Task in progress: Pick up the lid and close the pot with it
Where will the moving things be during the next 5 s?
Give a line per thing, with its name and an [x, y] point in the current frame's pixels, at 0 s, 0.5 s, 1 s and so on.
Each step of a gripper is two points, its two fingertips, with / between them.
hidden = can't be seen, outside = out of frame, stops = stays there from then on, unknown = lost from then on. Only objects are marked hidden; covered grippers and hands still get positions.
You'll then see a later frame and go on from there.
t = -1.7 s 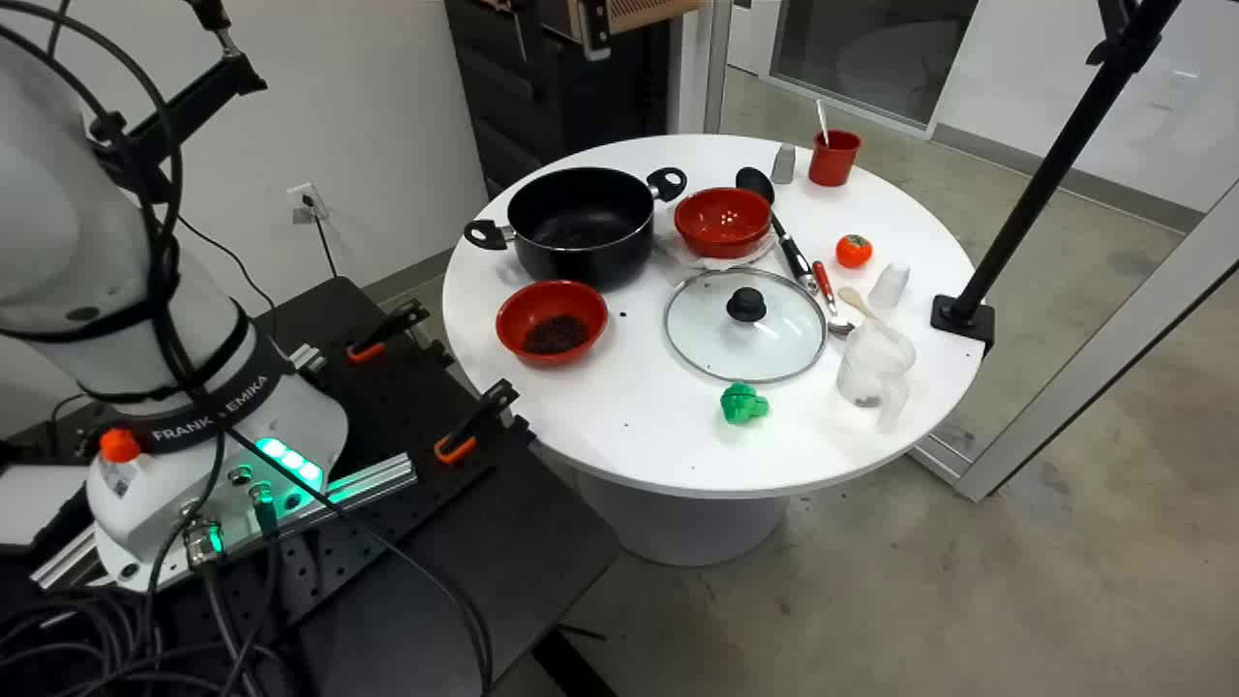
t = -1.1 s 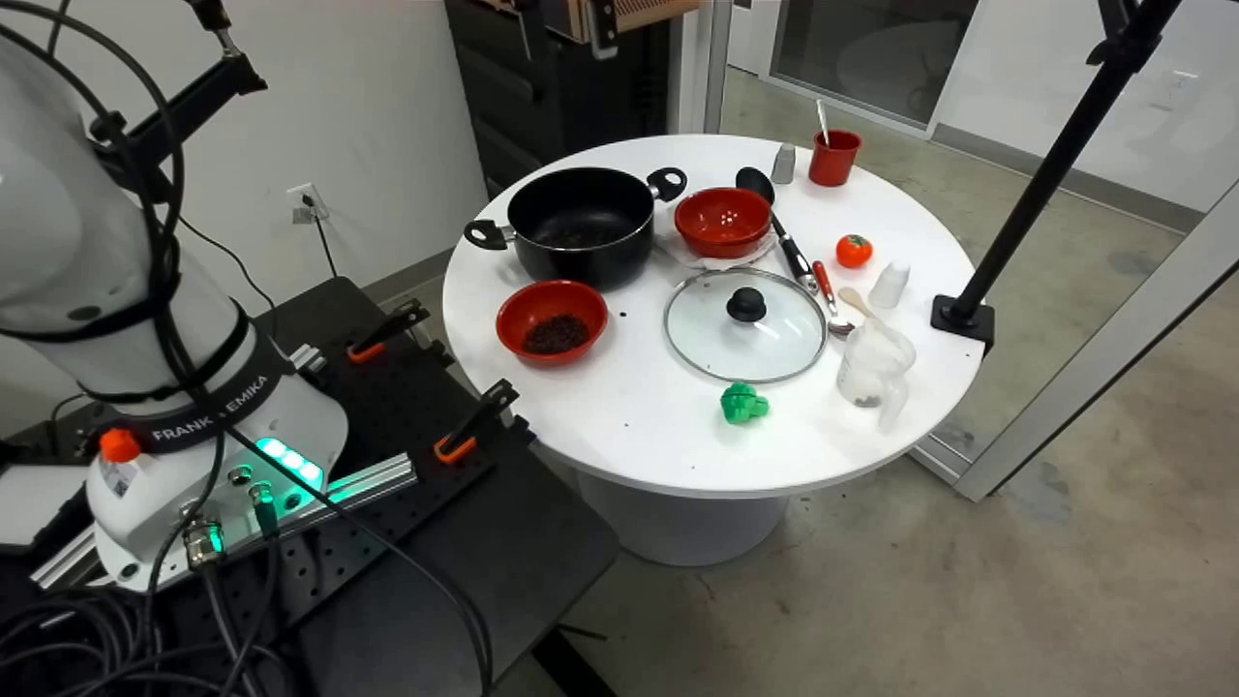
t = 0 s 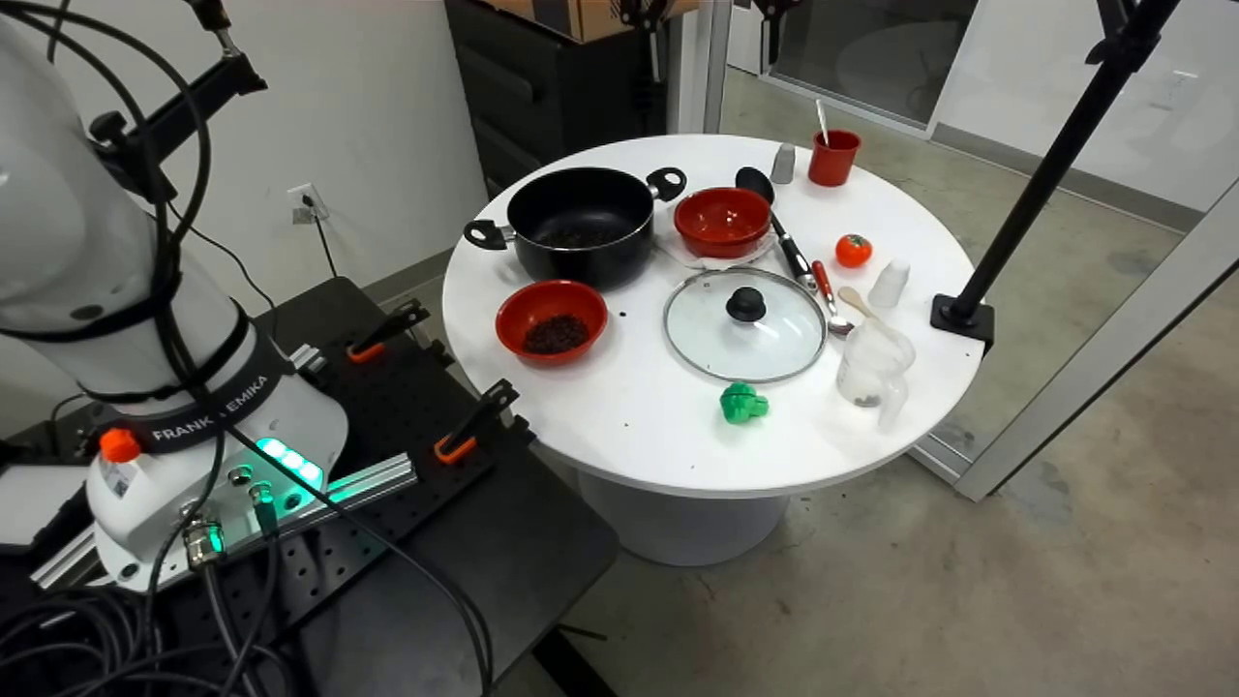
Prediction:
gripper: [767, 73]/[670, 83] [738, 115]/[651, 127] [786, 167]/[708, 180] [795, 202]/[727, 210] [798, 207]/[733, 214] [777, 225]/[716, 233] [772, 243]/[714, 252] [782, 269]/[725, 277] [788, 284]/[732, 292] [780, 302]/[735, 307] [774, 302]/[744, 305]

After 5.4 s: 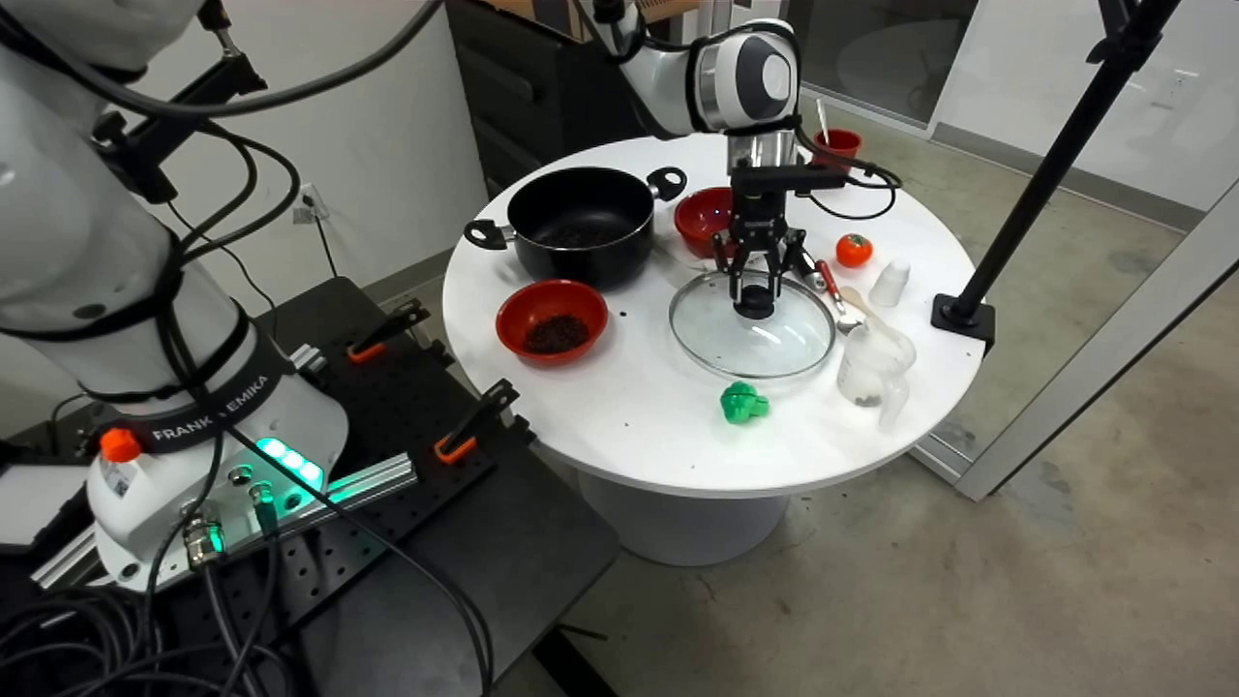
glass lid with black knob: [753, 321] [762, 296] [773, 266] [767, 222] [734, 181] [681, 197] [629, 215] [603, 211] [586, 200] stops
gripper: [771, 302]/[741, 304] [779, 279]/[747, 281] [794, 241]/[759, 244] [793, 200]/[757, 205] [753, 147]/[720, 155] [694, 165]/[665, 176] [639, 191]/[613, 203] [604, 178]/[578, 191] [591, 165]/[566, 178] stops

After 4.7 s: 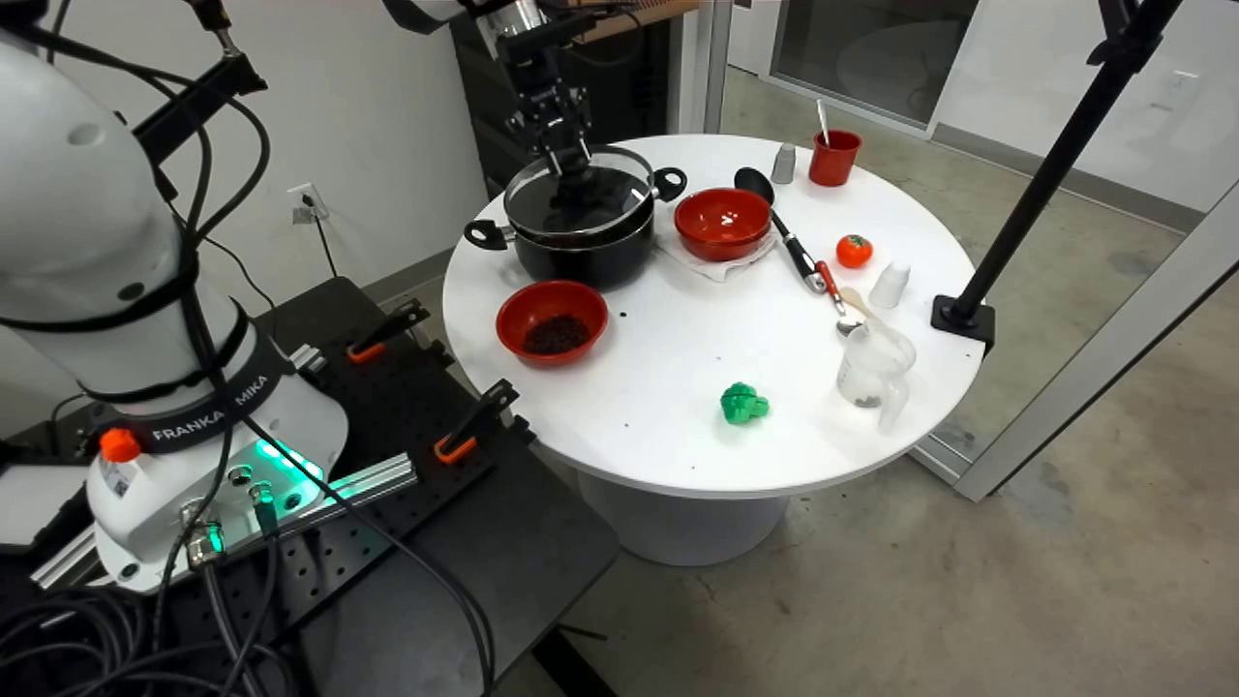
glass lid with black knob: [579, 194] [582, 197] [585, 199] [585, 202] [581, 207] [576, 215] [571, 223] [567, 228] [566, 224] stops
gripper: [588, 162]/[564, 174] [596, 173]/[571, 183] [602, 174]/[577, 184] [601, 176]/[576, 186] [598, 178]/[573, 188] [589, 193]/[563, 201] [586, 198]/[559, 204] [582, 201]/[555, 206] [584, 195]/[557, 200] [585, 190]/[558, 197] [574, 192]/[549, 200]

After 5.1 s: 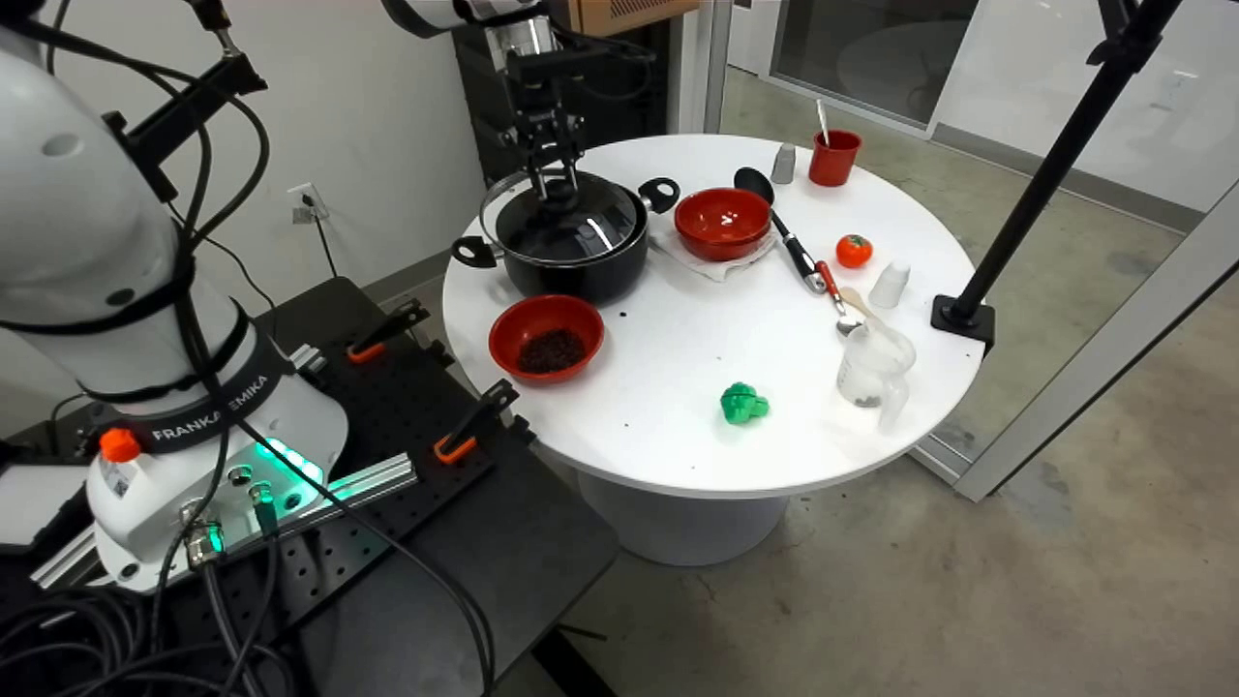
glass lid with black knob: [560, 215] [561, 213] [565, 213] [570, 213] [568, 217] [563, 218] [564, 217] [570, 215] [574, 213] [577, 213] [585, 209]
gripper: [574, 190]/[548, 198] [574, 187]/[548, 195] [582, 183]/[556, 192] [586, 183]/[558, 192] [582, 192]/[554, 201] [573, 192]/[546, 202] [576, 190]/[548, 200] [582, 189]/[554, 198] [586, 187]/[558, 196] [589, 185]/[562, 194] [598, 182]/[571, 190]

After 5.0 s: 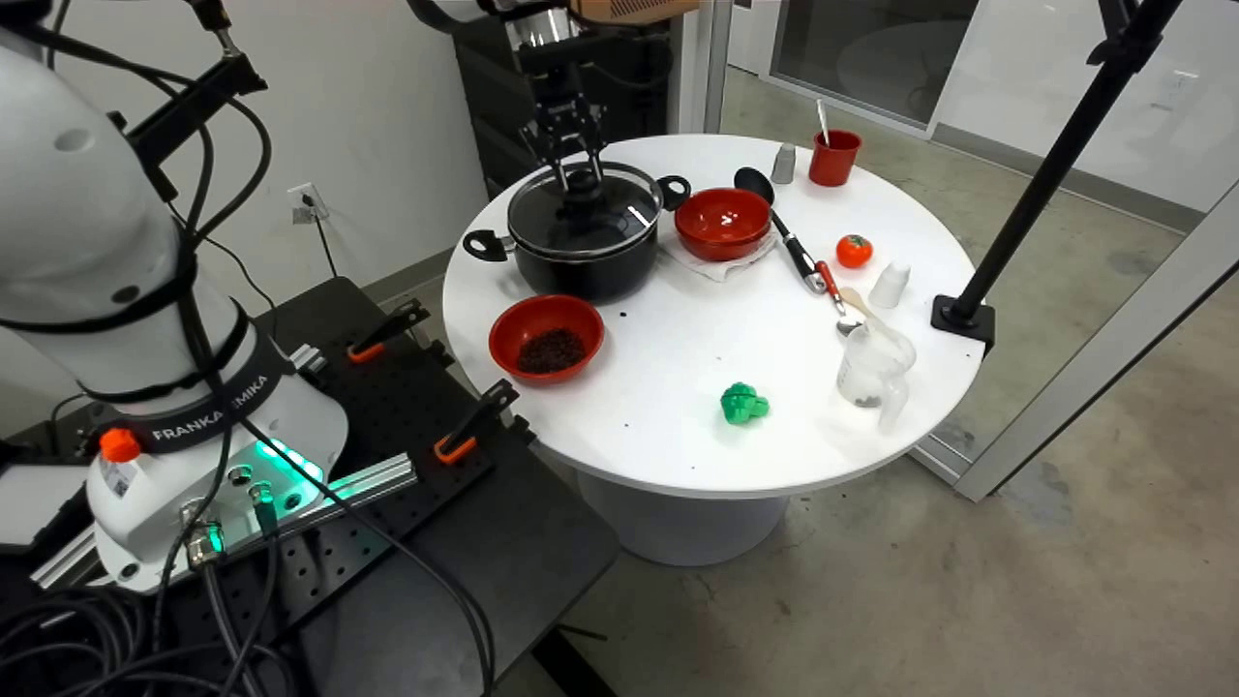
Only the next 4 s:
gripper: [598, 182]/[571, 190] [605, 185]/[578, 193] [597, 185]/[570, 193] [600, 189]/[573, 197] [616, 175]/[566, 189] [641, 150]/[586, 164] [659, 119]/[597, 126] [687, 102]/[619, 98] [705, 82]/[642, 67]

